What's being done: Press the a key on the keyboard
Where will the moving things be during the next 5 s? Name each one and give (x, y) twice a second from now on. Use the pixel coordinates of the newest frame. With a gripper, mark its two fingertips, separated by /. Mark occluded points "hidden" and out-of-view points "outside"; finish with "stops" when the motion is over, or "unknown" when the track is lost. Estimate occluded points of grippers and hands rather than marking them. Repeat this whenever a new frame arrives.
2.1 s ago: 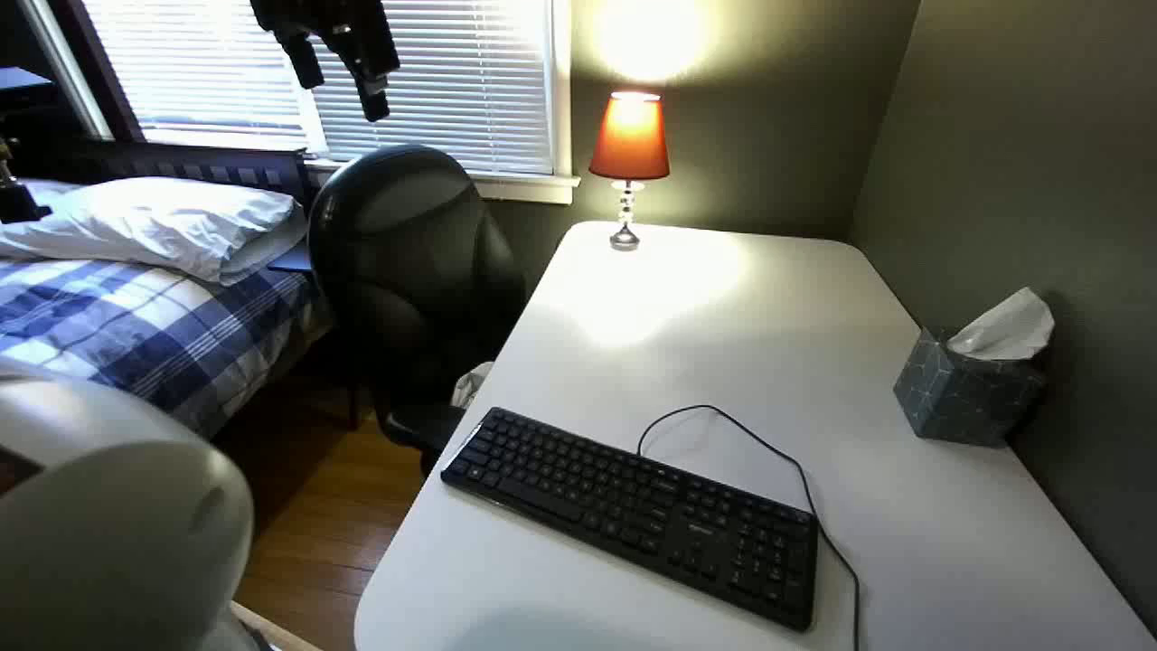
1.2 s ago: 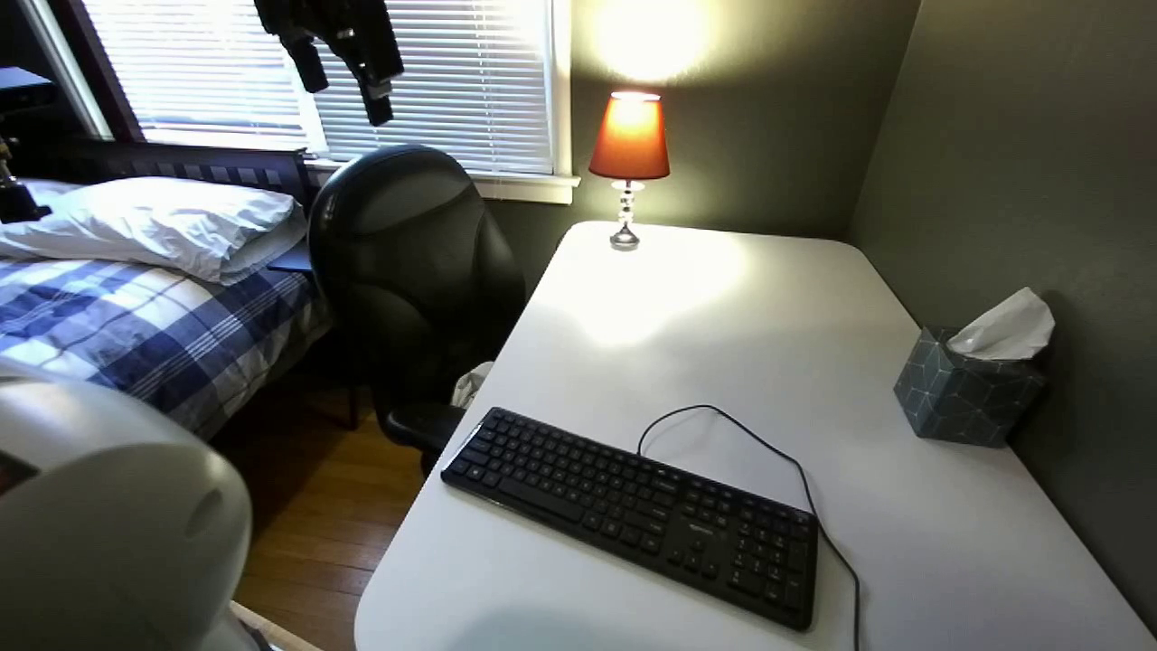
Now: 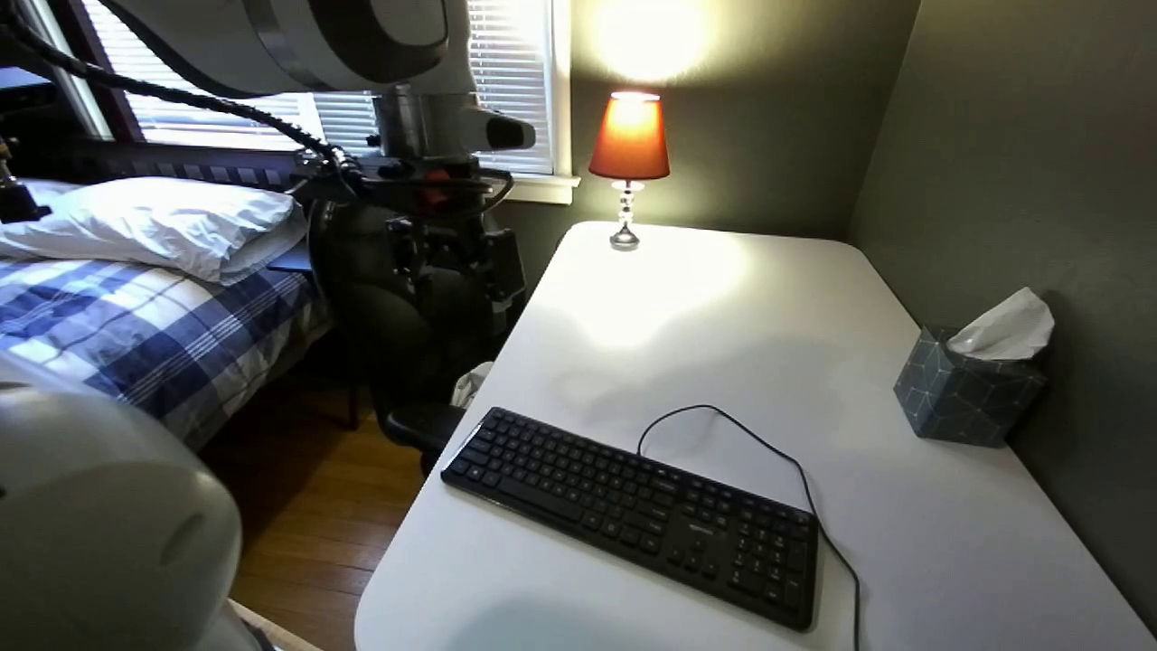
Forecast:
gripper: (498, 330)/(434, 316) (503, 341)/(438, 328) (504, 389)/(434, 374) (515, 410)/(442, 397) (545, 414)/(471, 405) (548, 414)/(475, 405) (555, 413)/(485, 403) (555, 421)/(513, 414) (548, 436)/(546, 436) (550, 448)/(549, 448) (512, 462)/(512, 462)

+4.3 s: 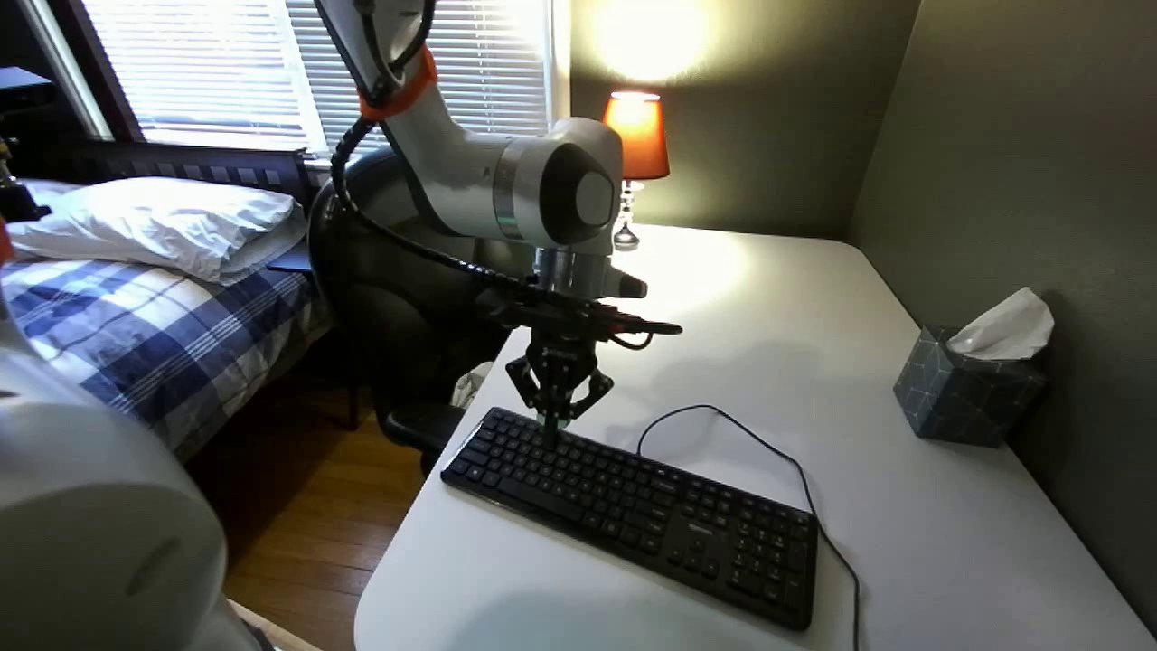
gripper: (553, 445)/(553, 445) (526, 457)/(525, 457) (492, 466)/(491, 465) (487, 464)/(487, 463) (484, 463)/(484, 463) (482, 457)/(481, 457) (487, 455)/(486, 455) stops

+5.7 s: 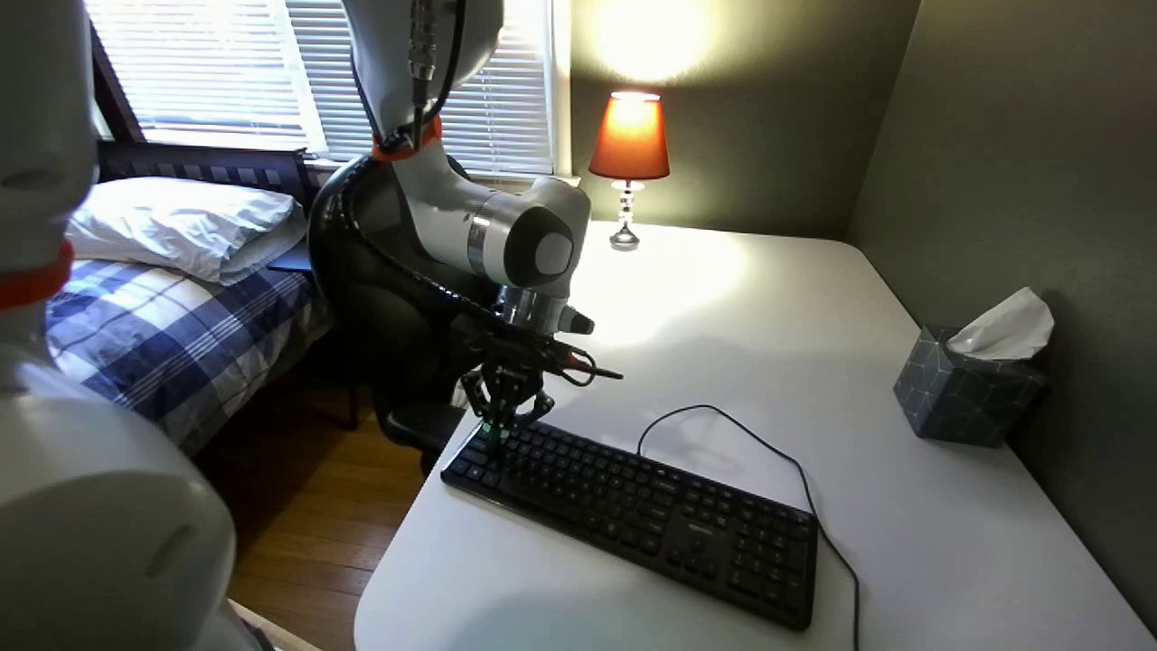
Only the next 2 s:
gripper: (494, 451)/(493, 451) (494, 451)/(494, 451) (494, 450)/(493, 450) (499, 449)/(487, 445) (516, 440)/(468, 426)

